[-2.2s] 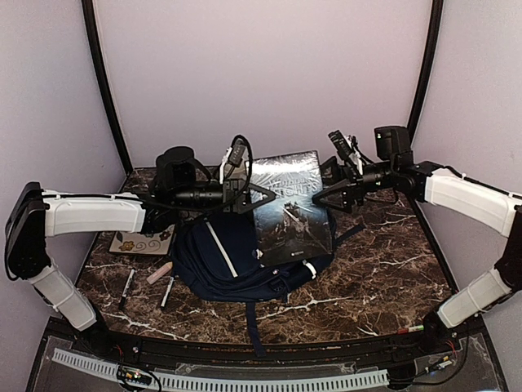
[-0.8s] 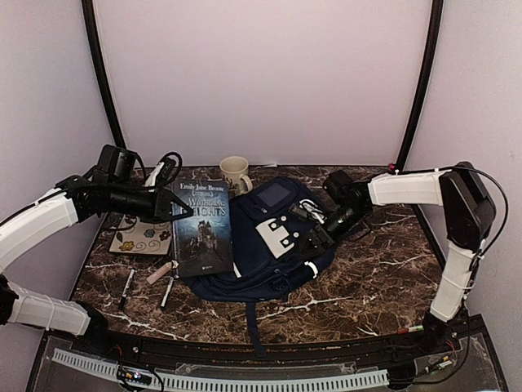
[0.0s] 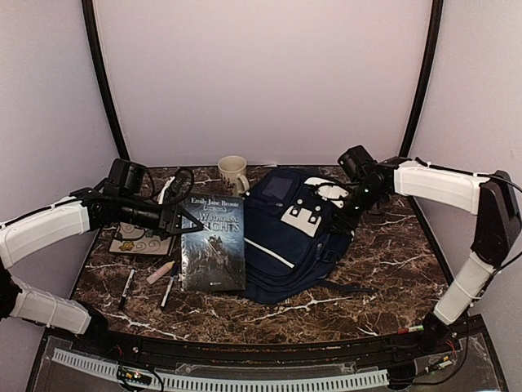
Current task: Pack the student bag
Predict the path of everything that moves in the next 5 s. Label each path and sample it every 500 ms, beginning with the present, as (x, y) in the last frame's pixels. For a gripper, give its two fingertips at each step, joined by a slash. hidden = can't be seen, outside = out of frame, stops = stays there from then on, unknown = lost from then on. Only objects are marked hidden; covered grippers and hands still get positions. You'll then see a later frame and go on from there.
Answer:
dark blue Wuthering Heights book: (212, 243) (202, 247) (185, 248) (187, 244) (198, 243) (229, 256) (274, 239) (284, 236) (295, 251) (308, 259) (313, 263)
navy backpack: (289, 234) (281, 235) (278, 235) (284, 219) (292, 212) (298, 212) (298, 212) (307, 210) (314, 211) (318, 215) (319, 216)
pink paperback book: hidden hidden hidden hidden (289, 211) (294, 208) (298, 209) (305, 211) (315, 214) hidden hidden
left gripper: (204, 227)/(201, 229) (191, 232)/(189, 234) (177, 233)/(175, 235) (180, 229)/(177, 232) (189, 229)/(186, 231) (218, 240)/(216, 243) (263, 223)/(261, 226) (273, 220)/(270, 224) (272, 230)/(270, 236) (276, 215)/(269, 225) (295, 217)/(288, 229)
right gripper: (329, 228)/(334, 231) (328, 236)/(333, 239) (270, 278)/(277, 281) (293, 234)/(298, 237) (314, 193)/(317, 197) (319, 185)/(322, 188) (317, 185)/(321, 188) (321, 191)/(324, 195) (343, 196)/(346, 200) (351, 213)/(355, 216) (354, 220)/(357, 223)

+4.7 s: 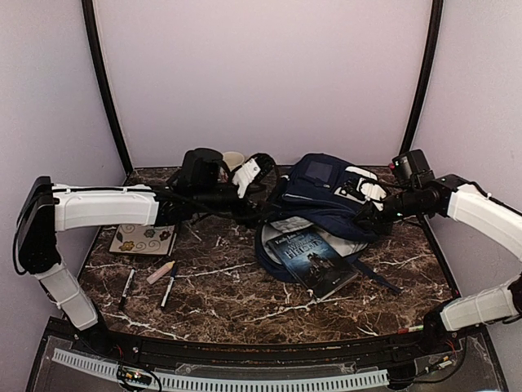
dark blue Wuthering Heights book: (312, 262) (313, 263) (313, 263) (313, 263) (313, 263) (307, 245) (305, 237) (305, 230) (312, 226) (317, 244) (320, 263)
navy backpack: (319, 216) (319, 216) (320, 217) (321, 217) (321, 218) (321, 218) (316, 218) (310, 219) stops
pink paperback book: hidden hidden hidden hidden (321, 219) (321, 216) (316, 214) (310, 212) (305, 207) stops
left gripper: (277, 208)/(269, 220) (305, 222)/(298, 234) (316, 220)/(312, 229) (313, 215)/(310, 220) (306, 204)/(303, 207) (307, 200)/(304, 203) (300, 191)/(297, 195) (292, 181)/(290, 185) (290, 167)/(289, 171) (292, 167)/(290, 171) (293, 170)/(291, 174)
right gripper: (354, 220)/(357, 223) (354, 220)/(357, 223) (350, 221)/(357, 227) (340, 266)/(350, 271) (319, 284)/(319, 297) (309, 263)/(309, 272) (302, 244)/(303, 251) (299, 228)/(299, 234) (307, 221)/(308, 227) (319, 240)/(321, 249) (330, 277)/(332, 287)

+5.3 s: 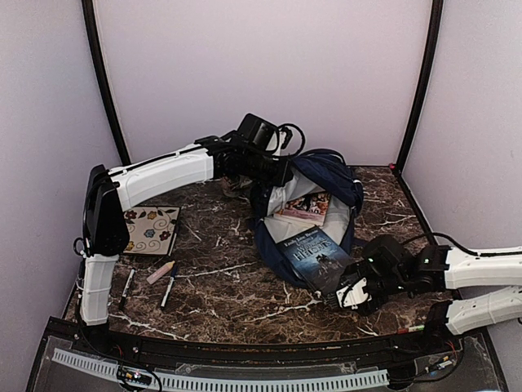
dark blue Wuthering Heights book: (320, 262) (312, 242) (304, 227) (312, 226) (315, 221) (316, 212) (319, 201) (320, 198) (318, 198) (316, 203) (319, 206)
left gripper: (293, 171)/(291, 175) (294, 171)/(292, 176) (294, 171)/(293, 175) (294, 170)/(293, 174) (295, 166)/(293, 170) (296, 164)/(294, 168) (297, 165)/(295, 169) (300, 167)/(298, 171) (303, 175)/(301, 179) (303, 179)/(301, 183) (300, 202)/(297, 207)
right gripper: (332, 289)/(333, 299) (309, 253)/(309, 261) (298, 229)/(298, 236) (307, 225)/(307, 232) (308, 226)/(309, 233) (305, 224)/(306, 232) (306, 212)/(307, 220) (295, 206)/(296, 214) (299, 205)/(300, 214) (310, 207)/(316, 231) (352, 213)/(348, 238)

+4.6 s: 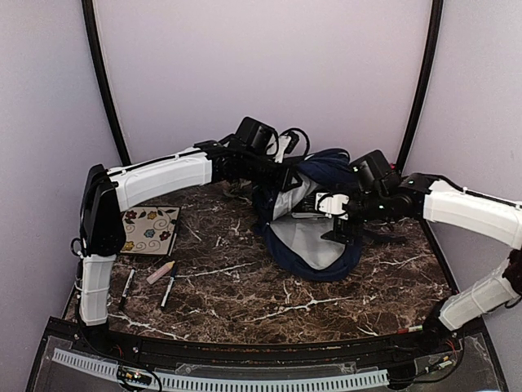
left gripper: (303, 180)/(301, 184) (295, 209)/(292, 213) (272, 224)/(266, 231) (250, 242)/(246, 247) (255, 256)/(252, 260) (262, 253)/(259, 257) (259, 254)/(257, 258) (245, 258)/(242, 262) (260, 254)/(258, 258) (262, 253)/(260, 257) (257, 256)/(254, 259)
right gripper: (314, 208)/(321, 237) (355, 214)/(352, 235) (346, 215)/(352, 224) (326, 215)/(333, 218) (319, 220)/(325, 222) (318, 223)/(324, 225) (317, 222)/(323, 225) (315, 223)/(321, 225) (314, 223)/(320, 225) (312, 222)/(318, 225) (277, 231)/(283, 233)

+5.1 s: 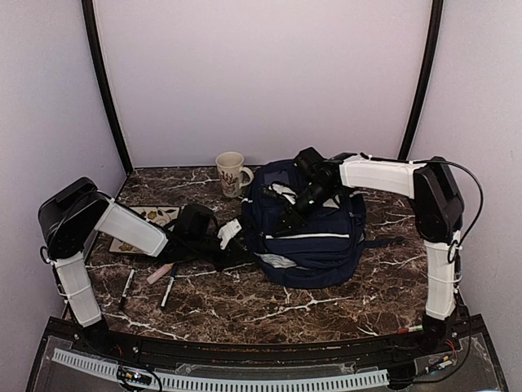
navy backpack: (305, 223) (301, 226) (299, 227) (301, 231) (300, 234) (299, 234) (299, 234) (300, 234) (300, 234) (301, 233) (304, 229)
left gripper: (256, 256)/(254, 260) (263, 274)/(260, 278) (295, 287)/(292, 291) (317, 292)/(314, 296) (311, 300)/(309, 304) (309, 301)/(307, 305) (309, 301)/(306, 305) (307, 299)/(304, 303) (305, 297)/(302, 301) (305, 294)/(302, 299) (324, 286)/(321, 290)
right gripper: (273, 232)/(279, 234) (251, 239)/(256, 242) (258, 236)/(262, 239) (255, 234)/(260, 236) (321, 206)/(332, 211) (338, 249)/(346, 252) (330, 260)/(340, 263) (338, 253)/(346, 256) (345, 245)/(352, 248) (352, 236)/(358, 240) (360, 218)/(366, 223)

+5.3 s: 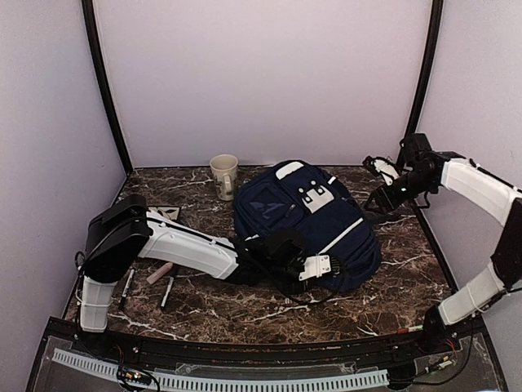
navy backpack: (306, 226) (312, 212) (312, 209) (312, 209) (312, 209) (311, 209) (309, 210) (308, 212) stops
left gripper: (334, 281)/(331, 285) (356, 253)/(353, 257) (359, 246)/(356, 250) (358, 245)/(356, 249) (358, 247)/(356, 252) (357, 247)/(355, 252) (356, 247)/(353, 251) (347, 256)/(345, 260) (342, 257)/(340, 261) stops
right gripper: (364, 207)/(371, 213) (379, 236)/(387, 241) (375, 239)/(382, 243) (369, 235)/(376, 239) (379, 232)/(385, 237) (367, 238)/(374, 243) (367, 235)/(374, 239) (387, 229)/(395, 234) (361, 238)/(367, 242) (357, 241)/(363, 245) (355, 243)/(360, 247)

